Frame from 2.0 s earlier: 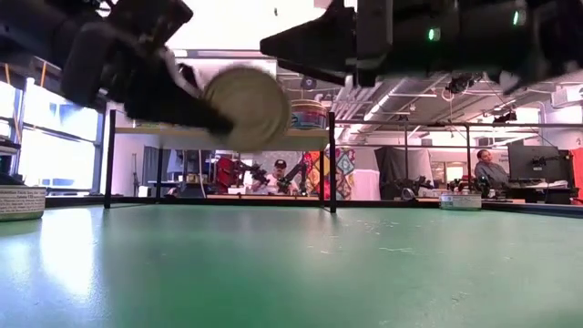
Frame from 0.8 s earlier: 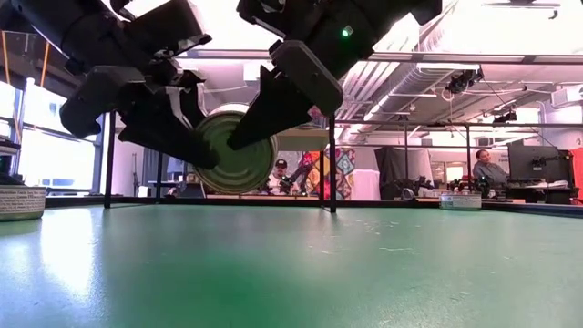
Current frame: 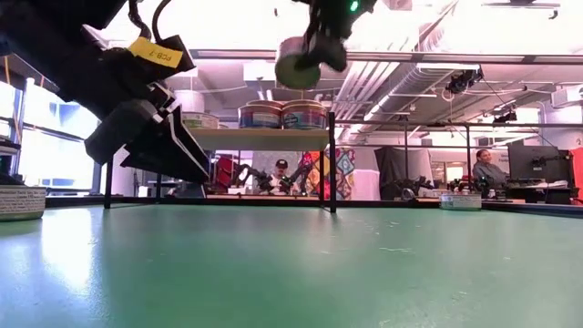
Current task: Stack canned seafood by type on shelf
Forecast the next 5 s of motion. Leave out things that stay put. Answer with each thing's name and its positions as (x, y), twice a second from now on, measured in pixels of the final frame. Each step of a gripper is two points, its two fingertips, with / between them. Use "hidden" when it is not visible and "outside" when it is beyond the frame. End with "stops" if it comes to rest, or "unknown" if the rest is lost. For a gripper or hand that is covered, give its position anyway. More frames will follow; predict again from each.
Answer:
blue and pink salmon can: (298, 64) (302, 87) (303, 95) stops
green and white tuna can: (460, 201) (460, 201) (460, 201) (460, 201) (460, 201) (460, 201) (460, 201) (460, 201) (450, 202) (435, 203) (423, 206)
robot's left gripper: (207, 163)/(205, 181) (208, 162)/(207, 179) (208, 163)/(206, 180) (208, 165)/(205, 182) (211, 162)/(208, 178) (215, 159)/(212, 174) (215, 159)/(212, 174) (215, 159)/(213, 174) (215, 159)/(213, 174) (210, 158)/(206, 172) (207, 155)/(204, 169)
robot's right gripper: (295, 66)/(297, 53) (301, 94)/(302, 83) (298, 103)/(301, 87) (308, 65)/(313, 52) (414, 93)/(419, 90) (439, 159)/(440, 159) (448, 177)/(448, 177) (448, 196)/(448, 196) (439, 203)/(439, 203) (427, 207)/(427, 207) (418, 209)/(418, 209)

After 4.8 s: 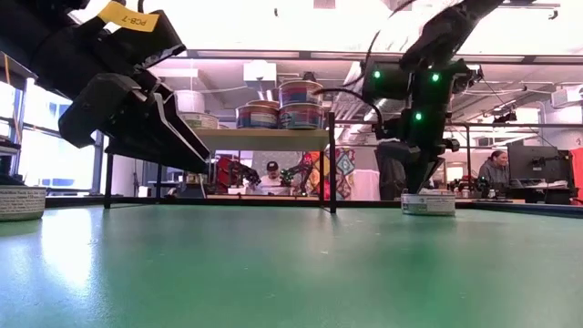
green and white tuna can: (428, 204) (414, 208) (336, 213) (288, 214) (239, 214) (226, 214) (231, 198) (237, 177) (255, 179) (268, 179) (284, 176)
robot's left gripper: (207, 155)/(203, 169) (210, 152)/(207, 165) (252, 106)/(246, 101) (260, 109)/(251, 95) (241, 130)/(231, 120) (230, 159)/(228, 158) (241, 199)/(241, 199) (243, 203)/(243, 203) (247, 197)/(247, 197) (253, 188)/(253, 188) (276, 147)/(276, 147)
robot's right gripper: (420, 208)/(420, 208) (405, 209)/(405, 209) (323, 212)/(323, 212) (201, 185)/(201, 185) (250, 95)/(250, 95) (309, 83)/(309, 83) (305, 85)/(306, 85) (263, 140)/(268, 121) (247, 166)/(243, 145) (282, 152)/(264, 140) (304, 149)/(282, 136)

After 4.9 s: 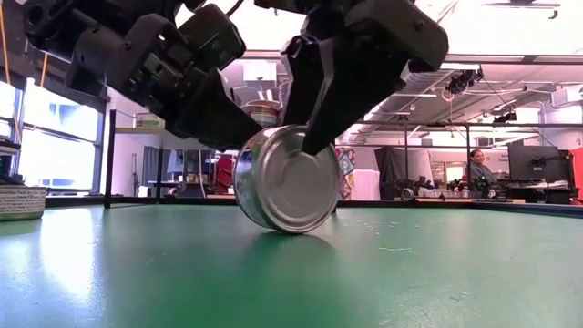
green and white tuna can: (287, 179) (272, 161) (258, 142) (202, 38) (207, 80) (210, 101) (211, 105) (213, 106) (215, 108) (214, 111) (213, 115)
robot's left gripper: (275, 149)/(275, 149) (262, 145)/(262, 145) (175, 136)/(175, 136) (125, 66)/(125, 66) (125, 65)/(125, 65) (128, 64)/(128, 64) (128, 62)/(128, 62) stops
robot's right gripper: (308, 152)/(286, 139) (293, 160)/(283, 157) (260, 124)/(257, 119) (203, 30)/(208, 25) (206, 76)/(211, 70) (208, 96)/(212, 90) (212, 101)/(217, 95) (211, 101)/(216, 94) (211, 102)/(216, 95) (206, 101)/(211, 94) (202, 104)/(206, 97)

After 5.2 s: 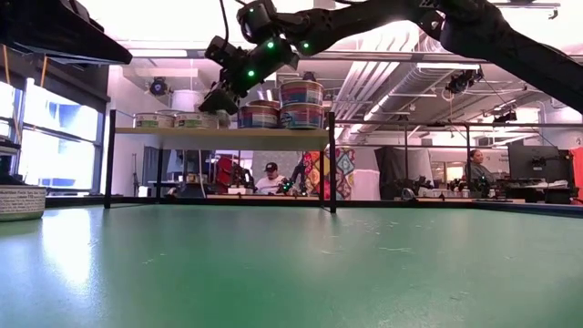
robot's left gripper: (129, 57)/(129, 57) (129, 57)/(129, 57) (129, 58)/(129, 58) (130, 54)/(130, 54) (129, 53)/(129, 53) (61, 23)/(61, 23) outside outside outside (168, 146)/(168, 146) (71, 142)/(71, 142)
robot's right gripper: (200, 108)/(206, 100) (194, 98)/(202, 89) (221, 102)/(221, 102) (215, 105)/(216, 105) (207, 49)/(207, 49) (189, 36)/(189, 36) (182, 143)/(182, 143) (163, 177)/(163, 177) (242, 140)/(242, 140) outside (265, 102)/(265, 102)

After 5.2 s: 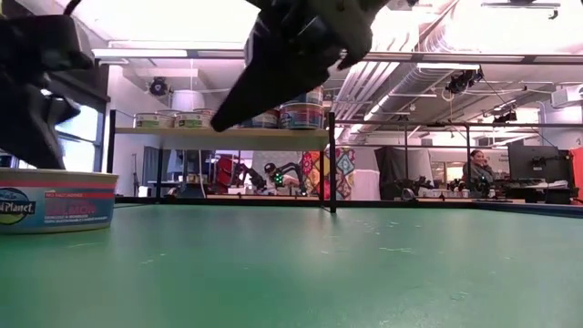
blue and pink salmon can: (50, 200) (102, 202) (107, 202) (120, 200) (121, 192) (122, 201) (116, 201) (120, 202) (131, 198) (144, 190) (156, 182)
robot's left gripper: (62, 178)/(62, 178) (150, 153)/(150, 153) (122, 184)/(122, 184) (142, 182)/(142, 182) (148, 181)/(148, 181) (151, 177)/(151, 177) (106, 139)/(106, 139) (58, 187)/(58, 187) (99, 188)/(99, 188) (108, 186)/(107, 186) (108, 187)/(108, 187)
robot's right gripper: (217, 127)/(217, 127) (203, 99)/(204, 102) (188, 138)/(191, 135) (177, 133)/(182, 121) (140, 161)/(154, 144) (171, 180)/(193, 182) (163, 194)/(184, 191) (122, 178)/(152, 177) (132, 191)/(160, 187) (141, 197)/(164, 194) (152, 154)/(179, 166)

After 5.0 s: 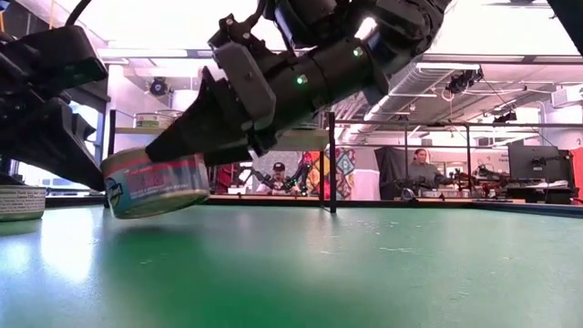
blue and pink salmon can: (156, 182) (163, 197) (159, 201) (161, 198) (186, 182) (183, 182) (180, 182) (177, 181) (199, 126) (221, 70) (231, 62)
robot's left gripper: (108, 187)/(108, 187) (105, 185)/(105, 185) (113, 187)/(113, 187) (110, 178)/(110, 178) (98, 139)/(98, 139) (128, 151)/(128, 151) (138, 151)/(138, 151) (162, 134)/(162, 134) (157, 132)/(157, 132) (125, 134)/(125, 134) (131, 129)/(131, 129)
robot's right gripper: (152, 154)/(179, 166) (167, 181)/(197, 185) (155, 206)/(187, 204) (152, 201)/(181, 198) (176, 137)/(203, 144) (198, 154)/(218, 161) (200, 141)/(216, 137) (166, 143)/(169, 138) (188, 168)/(188, 159) (217, 150)/(222, 136) (226, 49)/(233, 38)

